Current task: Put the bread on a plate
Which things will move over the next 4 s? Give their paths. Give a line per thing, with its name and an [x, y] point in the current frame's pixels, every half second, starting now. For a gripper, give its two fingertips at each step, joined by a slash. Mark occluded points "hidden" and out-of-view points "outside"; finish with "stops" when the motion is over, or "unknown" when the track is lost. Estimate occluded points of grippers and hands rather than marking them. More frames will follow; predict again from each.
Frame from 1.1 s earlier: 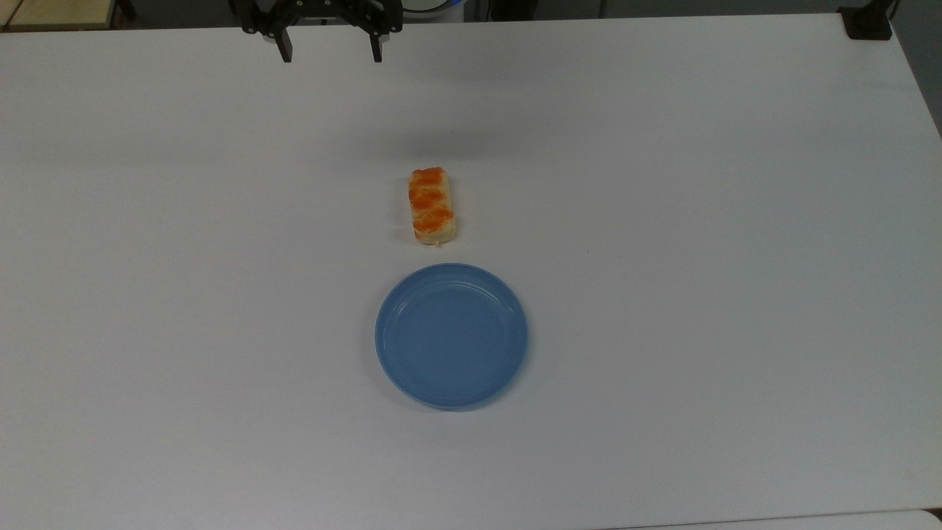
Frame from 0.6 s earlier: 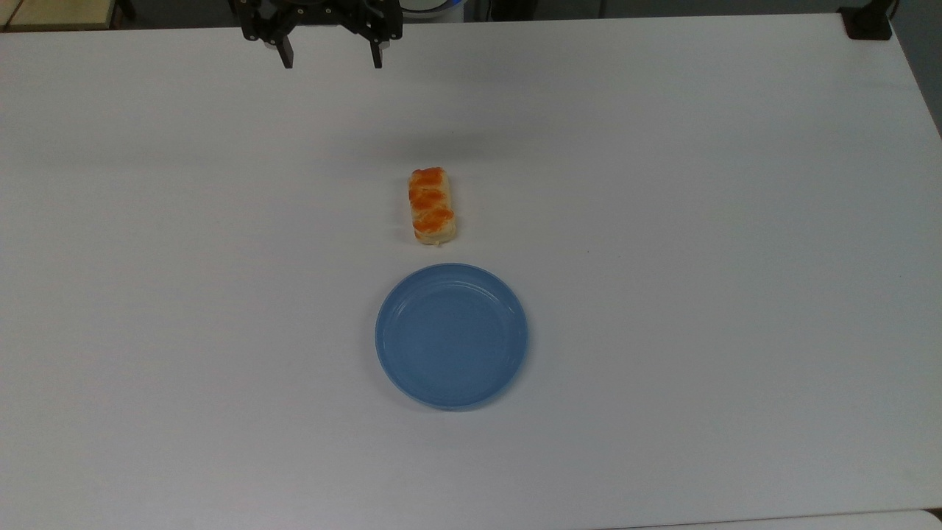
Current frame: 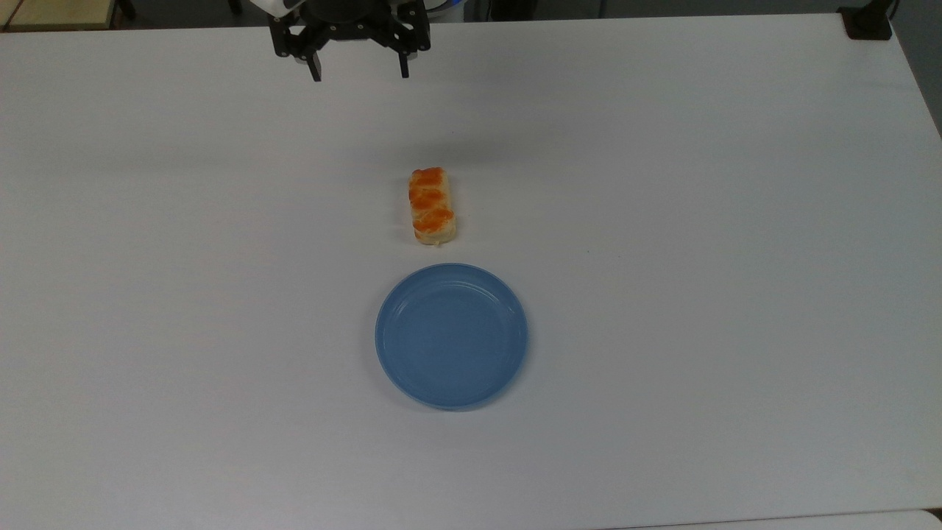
toasted bread roll: [433, 206] [433, 206] [433, 206] [433, 207] [433, 208] [434, 220] [442, 283] [446, 326] [447, 337]
black robot gripper: [318, 81]/[406, 78] [354, 122]/[435, 115] [392, 177]/[464, 167] [401, 205]/[460, 196] [409, 208]/[450, 202] [412, 215]/[451, 210] [418, 277]/[465, 273] [407, 316]/[477, 315] [373, 222]/[456, 225]

